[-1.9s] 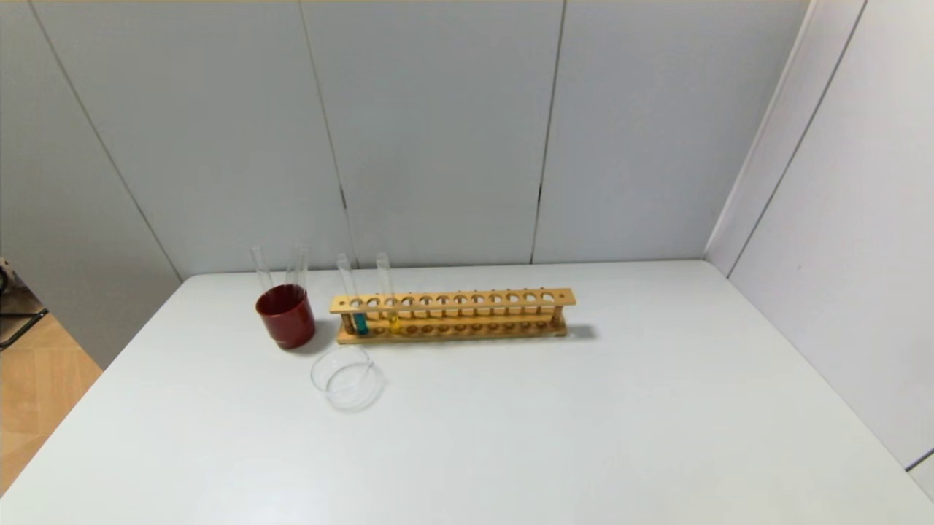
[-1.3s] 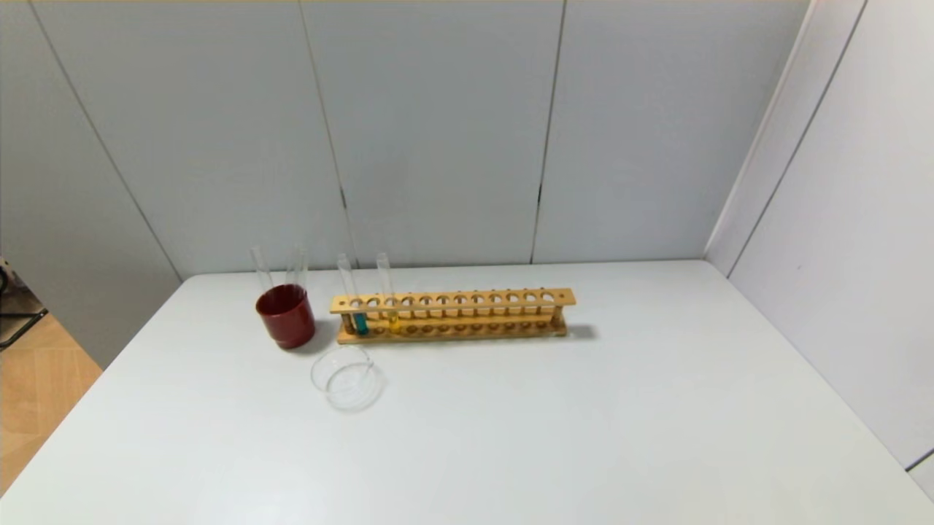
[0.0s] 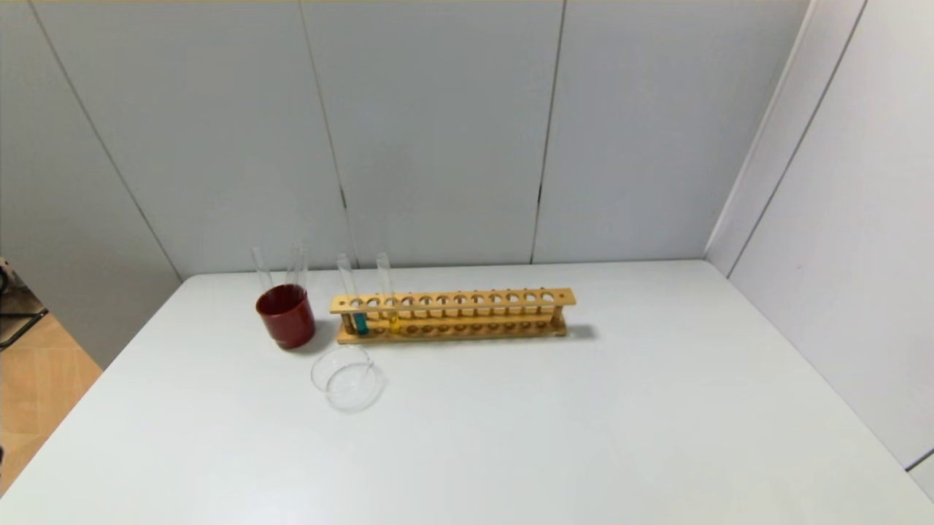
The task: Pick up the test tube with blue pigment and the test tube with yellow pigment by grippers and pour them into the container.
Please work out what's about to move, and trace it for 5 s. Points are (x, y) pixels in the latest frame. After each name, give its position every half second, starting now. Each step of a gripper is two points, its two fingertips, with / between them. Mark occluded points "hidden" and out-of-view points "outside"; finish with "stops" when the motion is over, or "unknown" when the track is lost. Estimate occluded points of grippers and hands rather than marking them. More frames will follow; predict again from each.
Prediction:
robot's left gripper: outside/(3, 431) (85, 249)/(172, 258) (219, 228)/(281, 232) (268, 255)/(321, 260) (286, 267)/(335, 274) (305, 274)/(347, 286) (314, 276)/(354, 287) (320, 278)/(359, 288) (322, 278)/(361, 288) (327, 279)/(366, 289) (346, 282)/(362, 287)

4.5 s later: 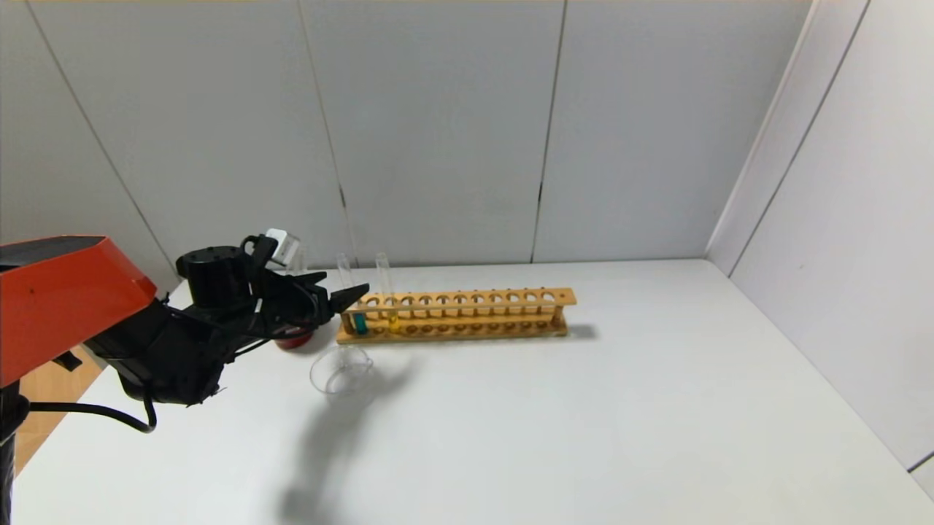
test tube with blue pigment: (352, 293) (351, 288) (350, 283) (344, 261) (328, 206) (297, 251) (266, 296) (254, 335) (260, 350) (248, 348) (243, 346)
robot's left gripper: (328, 279)/(366, 289) (348, 282)/(362, 287) (354, 283)/(360, 285) (347, 239)/(353, 241) (319, 182)/(326, 183) (236, 187)/(244, 190) (235, 281)/(242, 288) (264, 320)/(271, 328) (271, 336)/(276, 345) (267, 335)/(271, 344) (265, 334)/(267, 345)

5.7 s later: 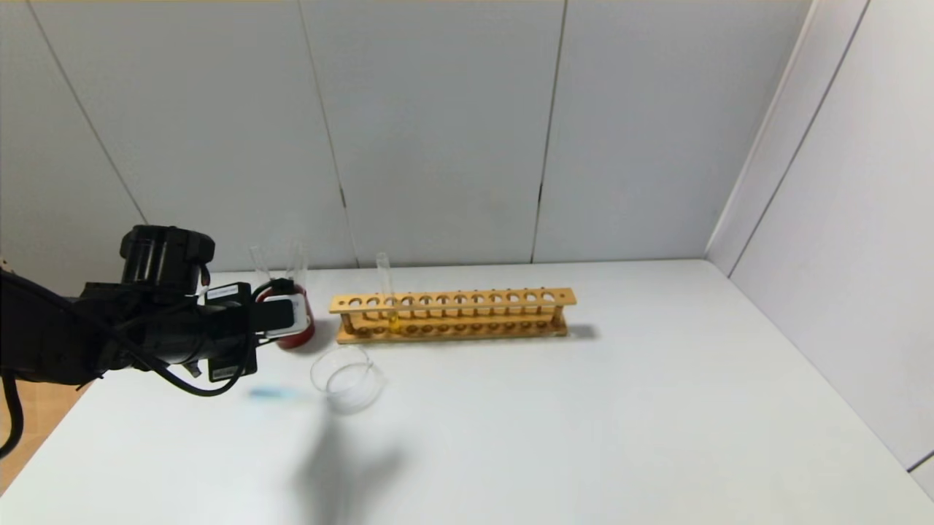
test tube with blue pigment: (250, 337) (255, 341) (260, 346) (266, 349) (270, 349) (273, 348) (273, 346) (274, 342) (276, 338) stops
robot's left gripper: (276, 326)/(277, 337) (279, 330)/(280, 341) (275, 339)/(275, 350) (282, 350)/(281, 361) (282, 350)/(281, 361) (285, 346)/(283, 356) (279, 341)/(278, 352) (285, 339)/(283, 349) (293, 339)/(291, 350) (291, 337)/(289, 347) (293, 331)/(290, 341)

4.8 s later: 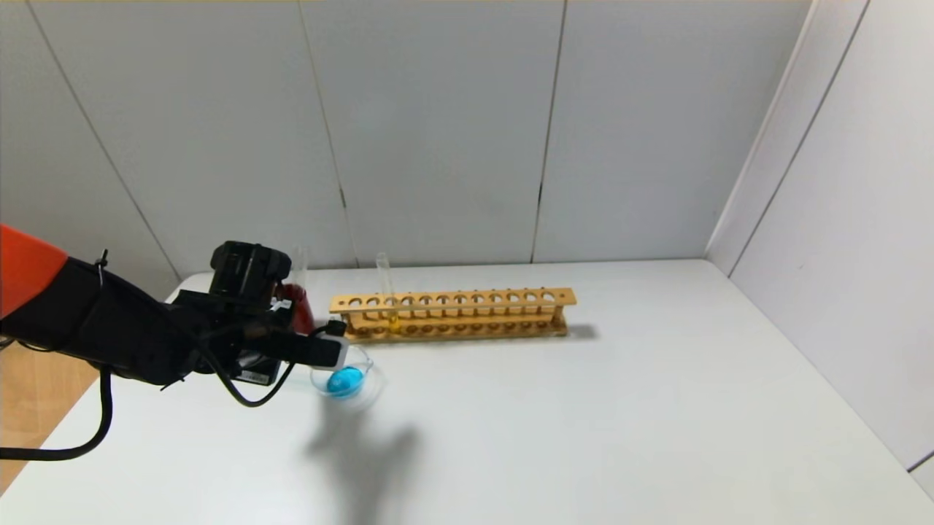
test tube with blue pigment: (279, 334) (279, 329) (279, 327) (278, 324) (277, 322) (275, 317) (274, 313) (277, 317) (280, 320) (279, 317) (272, 314)
robot's left gripper: (292, 333)/(289, 343) (294, 329)/(290, 339) (290, 329)/(286, 339) (287, 329)/(283, 339) (287, 326)/(282, 335) (289, 315)/(283, 324) (294, 313)/(287, 321) (293, 325)/(286, 334) (296, 329)/(288, 338) (291, 323)/(283, 331) (287, 319)/(278, 327)

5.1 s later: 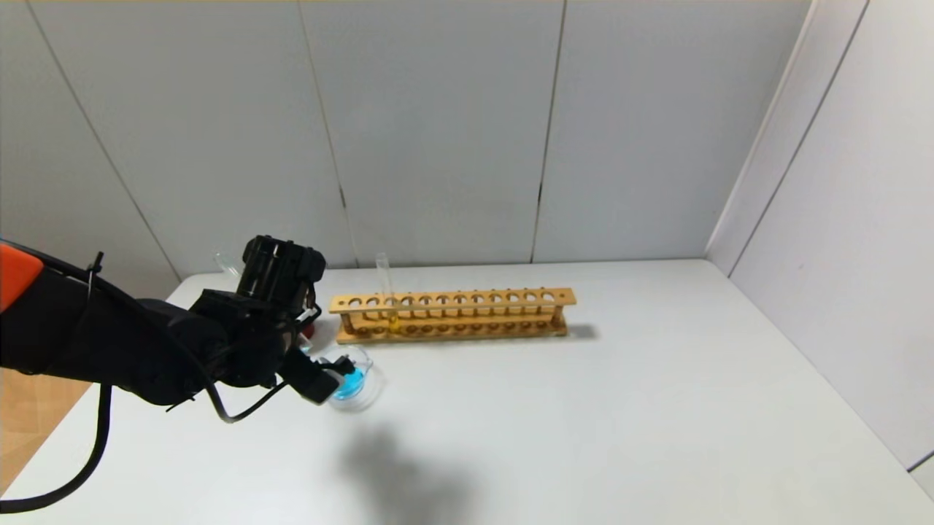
test tube with blue pigment: (271, 314) (259, 310) (271, 306) (277, 304) (282, 303) (274, 304) (269, 318) (271, 326) (268, 309) (266, 279) (263, 250)
robot's left gripper: (287, 318)/(278, 326) (278, 318)/(268, 326) (289, 313)/(280, 320) (294, 310)/(285, 318) (298, 309)/(289, 316) (299, 311)/(290, 319) (286, 324)/(282, 335) (326, 317)/(332, 328) (289, 282)/(301, 290) (254, 237)/(267, 240) (255, 219)/(267, 220)

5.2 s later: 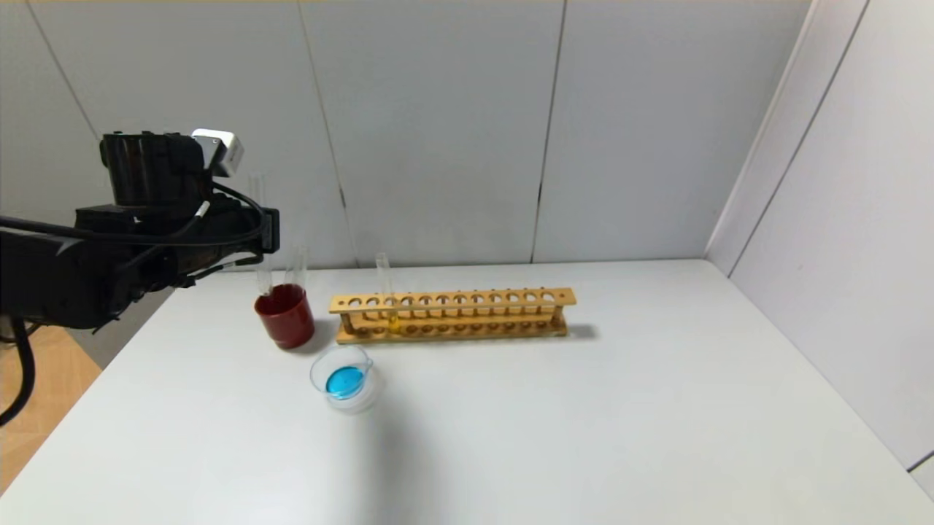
test tube with blue pigment: (263, 238) (269, 246) (275, 254) (280, 272) (282, 289) stops
robot's left gripper: (257, 217)/(268, 218) (261, 230)/(271, 231) (274, 240)/(283, 239) (273, 247)/(285, 247) (248, 243)/(297, 242) (222, 234)/(289, 235) (209, 261)/(283, 267) (188, 259)/(269, 268) (157, 268)/(244, 277) (167, 263)/(252, 272) (209, 256)/(286, 264)

